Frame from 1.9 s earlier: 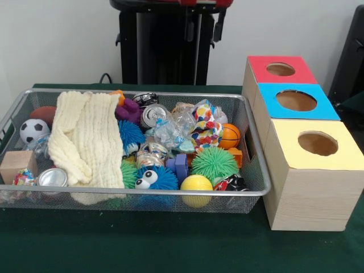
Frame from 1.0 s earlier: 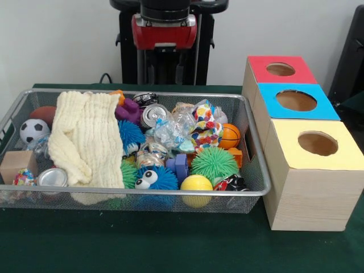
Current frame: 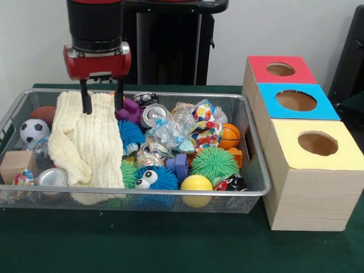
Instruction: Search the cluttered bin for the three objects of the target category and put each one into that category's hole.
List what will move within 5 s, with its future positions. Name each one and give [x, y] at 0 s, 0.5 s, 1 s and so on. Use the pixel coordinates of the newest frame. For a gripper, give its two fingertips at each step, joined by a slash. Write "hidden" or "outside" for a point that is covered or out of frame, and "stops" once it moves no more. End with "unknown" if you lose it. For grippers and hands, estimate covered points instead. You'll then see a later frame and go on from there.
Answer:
gripper: [107, 118]/[84, 122] [112, 136]/[91, 141] [114, 139]/[94, 145] [118, 131]/[99, 137] [120, 131]/[102, 137] [114, 130]/[96, 136] [107, 131]/[90, 136] [108, 132]/[91, 137] [109, 115]/[90, 120] [110, 103]/[90, 106] [113, 109]/[95, 114]

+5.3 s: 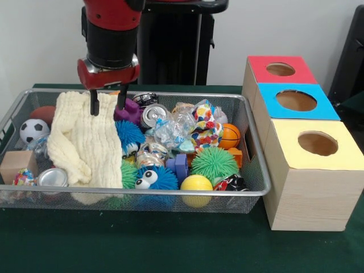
cream knitted cloth: [86, 144] [86, 144] [86, 144] [86, 144] [86, 144] [86, 144] [87, 145] [88, 147] [88, 148] [89, 146] [101, 140]
gripper: [113, 110]/[95, 115] [107, 112]/[89, 117] [93, 111]/[73, 116] [95, 116]/[76, 121] [97, 119]/[77, 124] [95, 120]/[76, 125] [105, 126]/[87, 132] [112, 135]/[94, 142] [102, 139]/[102, 139] [106, 133]/[106, 133] [116, 114]/[116, 114]

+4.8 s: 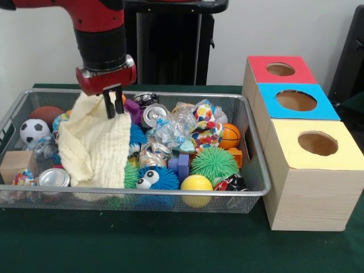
cream knitted cloth: [96, 142] [112, 136] [146, 130] [175, 112] [193, 102] [235, 126] [235, 140] [232, 146] [224, 144] [217, 140] [216, 141]
gripper: [111, 123]/[111, 123] [124, 103]/[124, 103] [153, 85]/[153, 85] [183, 67]/[183, 67] [213, 61]/[213, 61] [256, 85]/[256, 85] [263, 104]/[263, 104] [237, 114]/[237, 114] [199, 110]/[199, 110] [183, 107]/[182, 107] [180, 102]/[165, 107]

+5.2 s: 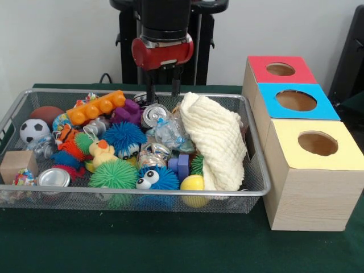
gripper: [168, 97]/[150, 102] [152, 99]/[133, 104] [156, 118]/[137, 123] [137, 121]/[116, 127] [112, 123]/[91, 128] [111, 135]/[90, 141] [117, 147]/[97, 153] [113, 155]/[93, 161] [102, 162]/[80, 167] [97, 162]/[76, 168] [97, 155]/[75, 161]

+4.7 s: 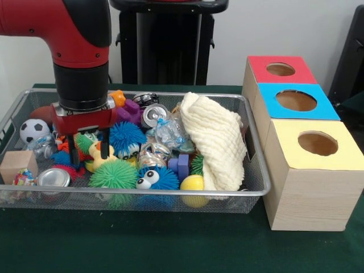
gripper: [97, 161]/[75, 166] [96, 153]/[75, 159] [97, 154]/[76, 160] [115, 160]/[95, 167] [123, 163]/[104, 170] [119, 162]/[99, 169] [120, 162]/[100, 169] [128, 162]/[108, 170] [123, 162]/[104, 170] [115, 155]/[96, 162] [105, 151]/[86, 157]

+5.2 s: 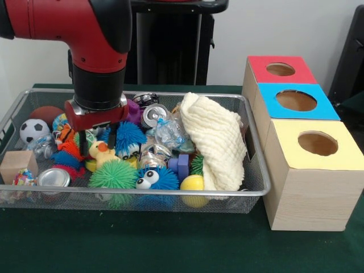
cream knitted cloth: [216, 141] [216, 141] [216, 141] [216, 141] [216, 141] [216, 141] [216, 141] [216, 141] [217, 141] [221, 141] [231, 139]
yellow plush duck: [105, 155] [106, 155] [109, 153] [109, 153] [110, 154] [111, 151] [117, 138] [134, 118] [166, 101] [206, 86] [227, 79]
blue spiky ball with eyes: [123, 139] [124, 139] [124, 139] [124, 140] [124, 140] [123, 140] [123, 140] [123, 139] [133, 133] [166, 129] [202, 135]
crushed clear plastic bottle: [174, 130] [174, 130] [174, 130] [174, 130] [174, 130] [174, 130] [174, 130] [174, 130] [177, 131] [187, 129] [200, 121]
gripper: [104, 151]/[85, 157] [107, 152]/[89, 158] [113, 154]/[94, 161] [113, 154]/[94, 161] [105, 160]/[104, 160] [105, 158]/[105, 158] [112, 140]/[111, 140] [130, 117]/[129, 117] [160, 102]/[159, 102] [210, 85]/[210, 85] [247, 72]/[247, 72]

